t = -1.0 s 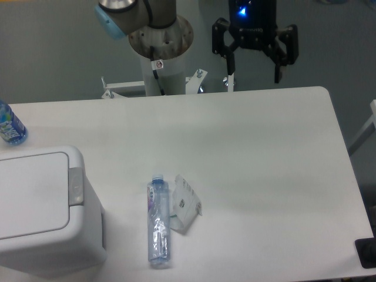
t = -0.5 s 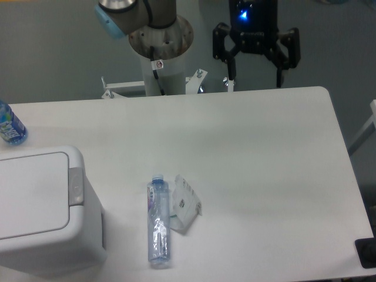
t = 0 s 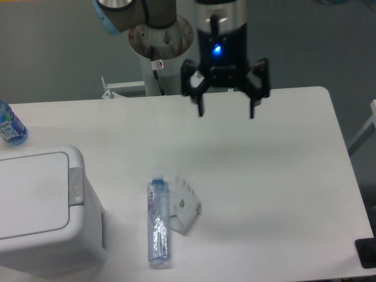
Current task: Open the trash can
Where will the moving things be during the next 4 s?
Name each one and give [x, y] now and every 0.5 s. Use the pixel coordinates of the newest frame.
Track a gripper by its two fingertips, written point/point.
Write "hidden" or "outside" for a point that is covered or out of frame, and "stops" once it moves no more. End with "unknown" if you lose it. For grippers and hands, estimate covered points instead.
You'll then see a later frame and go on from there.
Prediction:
gripper: [256, 114]/[209, 113] [186, 147]/[138, 147] [146, 175]/[98, 177] [128, 185]/[80, 186] [127, 186]/[79, 187] [128, 188]/[81, 188] [128, 189]/[81, 189] [129, 190]/[81, 191] [129, 190]/[78, 189]

